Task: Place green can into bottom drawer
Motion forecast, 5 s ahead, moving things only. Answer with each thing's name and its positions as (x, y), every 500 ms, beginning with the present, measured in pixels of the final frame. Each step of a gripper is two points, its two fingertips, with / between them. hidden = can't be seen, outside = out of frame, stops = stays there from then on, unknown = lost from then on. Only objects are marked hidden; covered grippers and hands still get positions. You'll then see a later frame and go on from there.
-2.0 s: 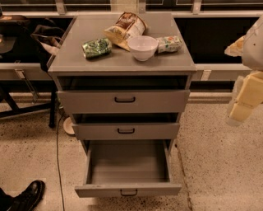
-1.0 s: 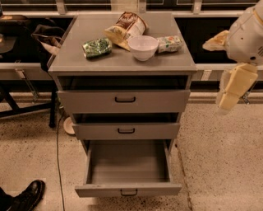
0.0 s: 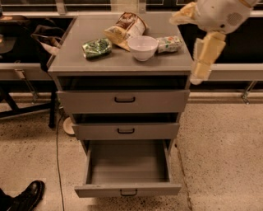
robot gripper: (170, 21)/(196, 82) (163, 18)/(186, 77) (159, 18)/(177, 74) (151, 15)/(168, 66) (146, 11)/(160, 58) (144, 9)/(155, 55) (142, 6)/(150, 52) (139, 5)/(145, 50) (131, 2)/(139, 48) (119, 3)/(130, 49) (100, 10)/(119, 54)

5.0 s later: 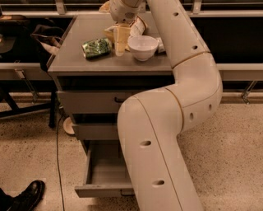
green can: (97, 48) (94, 57) (93, 60) stops
brown chip bag: (126, 31) (126, 38) (126, 41) (126, 41) (126, 41) (126, 41) (125, 41) (123, 41) stops
robot gripper: (100, 10)/(119, 54) (100, 11)/(120, 55) (100, 11)/(120, 55) (94, 15)/(115, 58) (90, 26)/(109, 67) (88, 35)/(106, 73) (85, 42)/(104, 78) (85, 50)/(101, 77) (87, 54)/(96, 73) stops

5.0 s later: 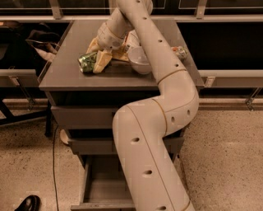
green can: (94, 61) (92, 59) (90, 57) (83, 61) (76, 64) (77, 53) (79, 34) (80, 32) (81, 24) (79, 25) (79, 26)
brown chip bag: (122, 41) (122, 41) (121, 41) (121, 41) (121, 41) (121, 41) (121, 41) (121, 41) (121, 41) (121, 39) (122, 31)
robot gripper: (87, 54)/(96, 72) (85, 52)/(94, 70) (82, 50)/(92, 68) (75, 53)/(85, 71) (69, 56)/(79, 75) (70, 44)/(79, 65) (74, 23)/(79, 49) (74, 20)/(79, 47) (75, 12)/(79, 40) (73, 14)/(77, 42) (73, 14)/(77, 42)

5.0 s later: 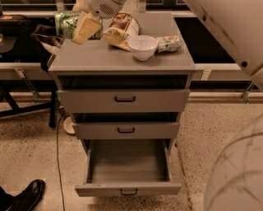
green can: (79, 26) (79, 35) (79, 45) (80, 56) (81, 64) (82, 70) (85, 76) (101, 90) (110, 100) (114, 107) (114, 115)
robot gripper: (73, 14)/(77, 42) (74, 23)/(75, 51) (75, 32)/(74, 59) (77, 42)/(73, 69) (79, 52)/(72, 76) (81, 58)/(73, 82) (85, 64)/(77, 88) (101, 78)/(92, 100) (111, 89)/(101, 109) (115, 98)/(105, 116) (116, 106)/(105, 124)

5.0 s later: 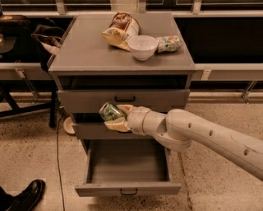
green can: (114, 115) (113, 116) (115, 119) (120, 126) (122, 131) (123, 135) (125, 142) (126, 148) (127, 153) (128, 158) (128, 162)
robot gripper: (116, 106)/(105, 124) (115, 107)/(104, 124) (118, 111)/(107, 127) (122, 118)/(112, 133) (125, 124)/(114, 138) (126, 129)/(115, 142) (128, 136)/(117, 148) (130, 143)/(119, 154) (131, 148)/(120, 159) (131, 153)/(121, 163) (132, 157)/(122, 167)

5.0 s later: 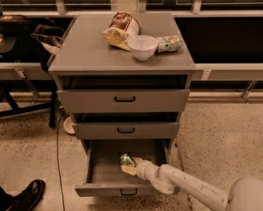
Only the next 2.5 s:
green can: (128, 162) (129, 160) (130, 159) (131, 158) (132, 159) (133, 159)
robot gripper: (132, 157)/(122, 167) (133, 156)/(123, 165) (133, 155)/(123, 163) (134, 154)/(125, 162) (136, 155)/(126, 163) (136, 156)/(127, 163)

